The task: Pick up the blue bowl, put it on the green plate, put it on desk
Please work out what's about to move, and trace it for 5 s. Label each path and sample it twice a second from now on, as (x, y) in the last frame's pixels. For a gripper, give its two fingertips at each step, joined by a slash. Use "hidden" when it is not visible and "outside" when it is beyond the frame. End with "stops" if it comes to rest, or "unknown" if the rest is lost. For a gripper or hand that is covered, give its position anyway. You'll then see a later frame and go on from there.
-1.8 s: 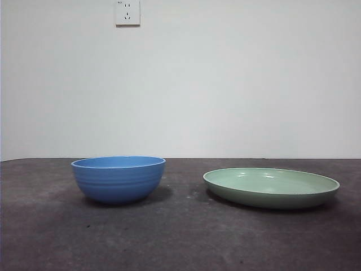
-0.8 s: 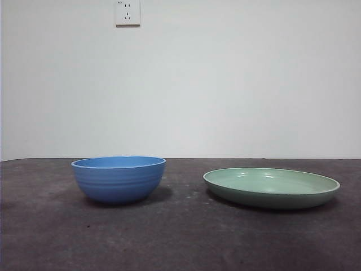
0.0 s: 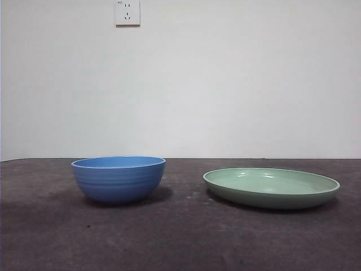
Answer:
blue bowl: (118, 180) (118, 180) (118, 180) (118, 180) (118, 180) (118, 180) (118, 180) (118, 180) (126, 168) (169, 120) (235, 134)
left gripper: outside outside outside outside (26, 56)/(67, 27) (48, 113)/(88, 96) (67, 161)/(103, 155) (76, 172)/(94, 169) (89, 159)/(94, 157) (131, 114)/(136, 112) (195, 131)/(200, 128)

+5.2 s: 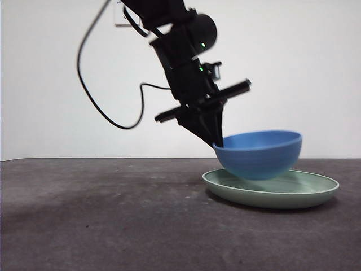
blue bowl: (258, 155) (263, 170) (268, 174) stops
left gripper: (218, 150)/(222, 148) (222, 167)/(226, 164) (214, 142)/(234, 137) outside outside outside (93, 32)/(105, 0) stops
right gripper: outside outside outside outside outside outside outside (359, 45)/(360, 58) (339, 108)/(360, 119) (326, 157)/(355, 168) (321, 182)/(344, 190)

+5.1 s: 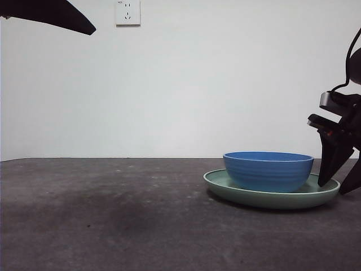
blue bowl: (269, 174) (269, 174) (267, 166) (253, 135) (218, 129) (181, 138) (176, 157) (177, 171) (177, 176) stops
green plate: (271, 189) (272, 189) (271, 181) (256, 150) (220, 145) (182, 155) (176, 174) (177, 188) stops
right gripper: (320, 186)/(341, 194) (324, 187)/(329, 189) (321, 175)/(326, 178) (307, 143)/(312, 146) (273, 137)/(278, 140) (238, 147)/(243, 150) (232, 167)/(237, 169) (232, 181)/(237, 184) (225, 176)/(242, 186) (241, 126)/(259, 135) (275, 46)/(293, 58)

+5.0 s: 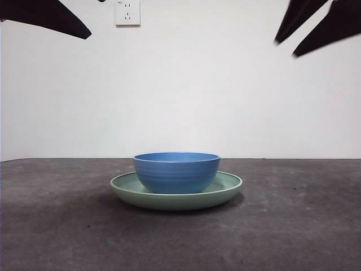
left gripper: (89, 36)/(103, 0) (89, 36)/(103, 0) (89, 36)/(103, 0) (90, 33)/(104, 2) (94, 23)/(100, 13) (95, 21)/(99, 15) outside outside outside outside outside
right gripper: (276, 43)/(294, 55) (329, 0)/(342, 19) (333, 2)/(346, 25) (334, 3)/(345, 23) (336, 9)/(341, 17) stops

